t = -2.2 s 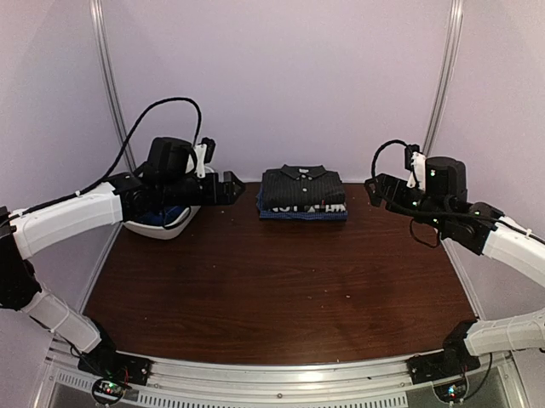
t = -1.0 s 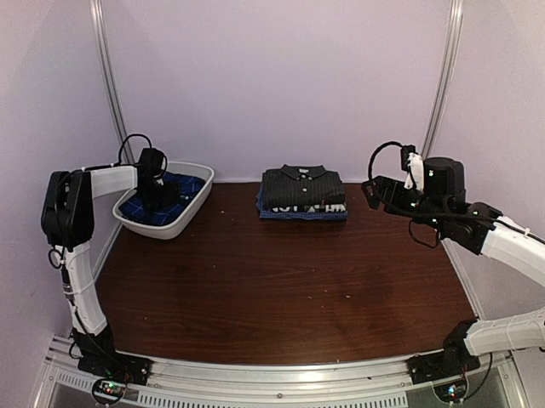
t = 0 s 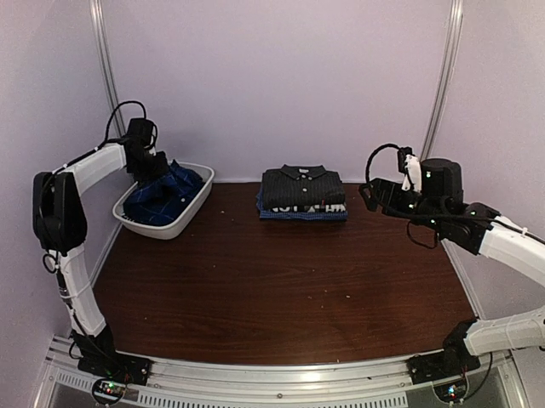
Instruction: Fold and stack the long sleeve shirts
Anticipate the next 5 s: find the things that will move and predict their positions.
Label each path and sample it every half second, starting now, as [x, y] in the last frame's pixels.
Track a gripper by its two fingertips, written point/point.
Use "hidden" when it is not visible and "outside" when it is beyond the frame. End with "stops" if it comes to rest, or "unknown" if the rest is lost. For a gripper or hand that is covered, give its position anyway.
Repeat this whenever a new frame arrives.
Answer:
blue plaid long sleeve shirt: [163, 196] [207, 158] [296, 185] [310, 203] [327, 195] [363, 193] [332, 264] [338, 289] stops
robot's left gripper: [162, 174]/[162, 174] [202, 114]/[202, 114] [285, 102]/[285, 102] [290, 102]/[291, 102] [302, 108]/[303, 108] [272, 72]/[272, 72] [242, 205]/[243, 205] [229, 211]/[241, 205] [258, 283]/[271, 283] [270, 303]/[283, 302] [281, 309]/[282, 309]
robot's right gripper: [360, 188]/[389, 194] [356, 183]/[384, 189] [357, 172]/[385, 178] [349, 187]/[358, 187] [393, 130]/[393, 130] [440, 54]/[440, 54] [351, 211]/[351, 211] [370, 218]/[370, 218] [371, 220]/[371, 220] stops

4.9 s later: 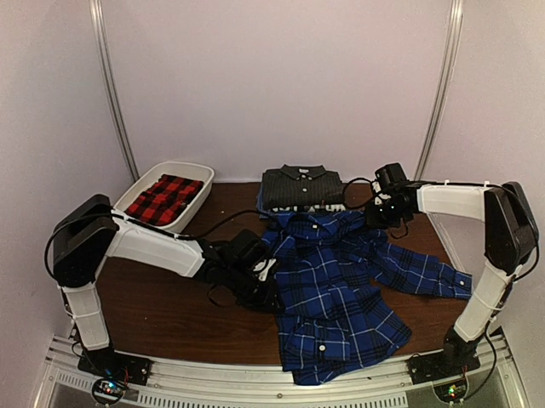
blue plaid long sleeve shirt: [338, 290] [335, 289] [316, 283] [308, 279] [295, 284] [290, 286] [290, 286] [290, 286] [291, 288] [293, 294] [291, 299]
robot's left gripper: [279, 310]/[284, 310] [259, 277]/[259, 277] [168, 248]/[168, 248] [136, 235]/[137, 235] [116, 236]/[116, 236] [124, 234]/[139, 229] [195, 239]/[210, 239] [238, 273]/[252, 276] [229, 304]/[238, 307] [230, 325]/[238, 329] [237, 345]/[249, 352]
robot's right gripper: [370, 222]/[370, 222] [371, 222]/[371, 222] [376, 227]/[376, 227] [369, 231]/[370, 231] [327, 240]/[329, 240] [316, 235]/[339, 232] [338, 255]/[358, 252] [335, 285]/[348, 284] [352, 280]/[352, 280] [368, 268]/[368, 268] [364, 262]/[369, 261]

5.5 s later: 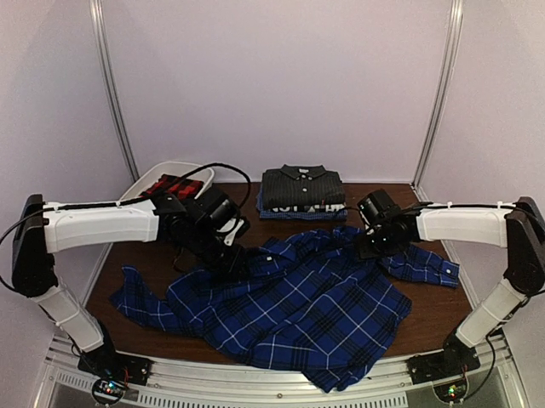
blue plaid long sleeve shirt: [290, 303] [290, 303] [289, 302] [279, 294] [277, 292] stops
robot's left gripper: [233, 272]/[249, 276] [234, 260]/[251, 267] [238, 260]/[239, 261] [203, 235]/[203, 234] [193, 231]/[193, 231] [176, 231]/[189, 225] [178, 228]/[195, 223] [198, 244]/[214, 241] [231, 226]/[245, 224] [235, 226]/[251, 226] [237, 234]/[251, 234]
robot's right gripper: [355, 252]/[374, 250] [338, 252]/[359, 248] [331, 253]/[350, 250] [314, 259]/[332, 255] [307, 276]/[323, 270] [310, 292]/[328, 285] [286, 240]/[307, 237] [299, 248]/[320, 247] [321, 263]/[342, 264] [322, 228]/[342, 230] [319, 229]/[339, 230]

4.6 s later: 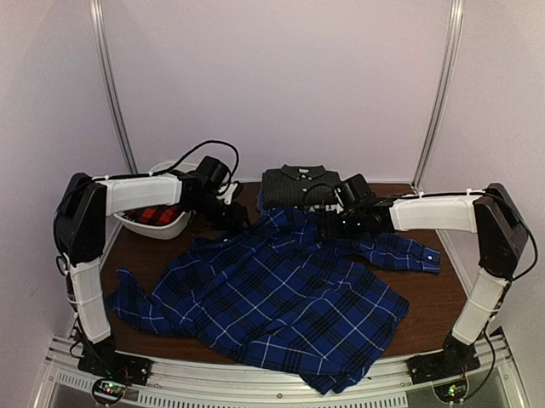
blue plaid long sleeve shirt: [273, 294] [273, 294] [273, 294] [273, 292] [270, 288] [269, 287] [269, 287] [272, 285] [275, 281] [276, 276] [276, 276]
robot's left gripper: [234, 229]/[251, 229] [237, 236]/[252, 235] [240, 235]/[247, 235] [233, 213]/[234, 213] [217, 203]/[217, 203] [221, 204]/[221, 204] [221, 204]/[221, 204] [219, 203]/[219, 203] [216, 196]/[216, 196] [204, 192]/[217, 189] [184, 240]/[199, 237]
robot's right gripper: [319, 228]/[339, 229] [319, 228]/[339, 229] [320, 235]/[340, 236] [319, 242]/[339, 242] [331, 253]/[351, 254] [378, 271]/[395, 276] [394, 292]/[408, 300] [399, 294]/[400, 294] [420, 279]/[420, 279] [405, 243]/[423, 250] [331, 275]/[352, 270]

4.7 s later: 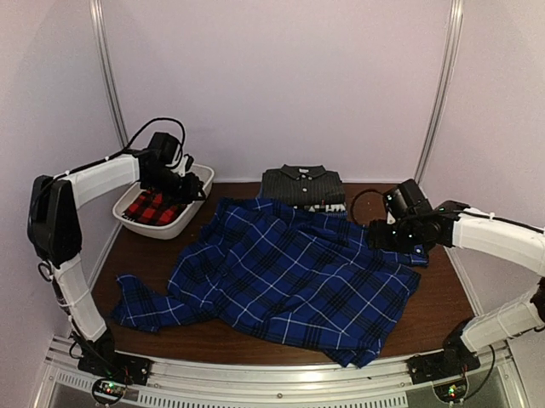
blue plaid long sleeve shirt: [276, 276] [276, 276] [275, 276] [275, 277] [273, 278] [270, 280] [267, 282] [265, 285] [264, 289] stops
robot's left gripper: [193, 202]/[206, 199] [183, 260]/[198, 258] [180, 269]/[181, 269] [175, 262]/[175, 262] [171, 259]/[171, 259] [172, 257]/[172, 257] [167, 251]/[168, 251] [164, 246]/[164, 246] [156, 240]/[171, 238] [218, 282]/[231, 281] [214, 313]/[224, 311]
robot's right gripper: [366, 239]/[387, 242] [317, 295]/[338, 286] [328, 340]/[349, 324] [342, 357]/[361, 340] [350, 357]/[367, 341] [344, 350]/[346, 348] [299, 387]/[299, 387] [279, 406]/[281, 404] [261, 399]/[275, 378] [294, 297]/[309, 293] [306, 291]/[321, 288]

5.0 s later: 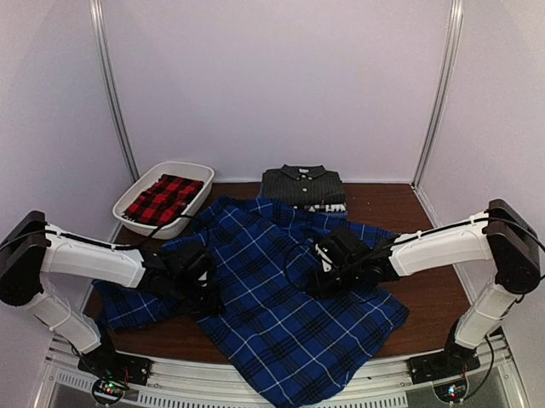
blue plaid long sleeve shirt: [264, 290] [260, 294] stops
robot's left gripper: [214, 313]/[224, 311] [192, 320]/[199, 319] [178, 303]/[185, 302] [200, 272]/[206, 271] [211, 274]/[218, 274] [214, 277]/[220, 277] [210, 283]/[216, 283] [205, 288]/[211, 289] [205, 285]/[211, 285] [205, 268]/[212, 268] [208, 268]/[215, 268]
robot's right gripper: [306, 291]/[321, 288] [308, 305]/[322, 301] [318, 253]/[338, 252] [315, 243]/[336, 244] [320, 236]/[342, 234] [322, 227]/[345, 223] [328, 234]/[336, 233] [338, 210]/[338, 210] [331, 216]/[348, 215] [318, 244]/[336, 242] [339, 272]/[354, 273]

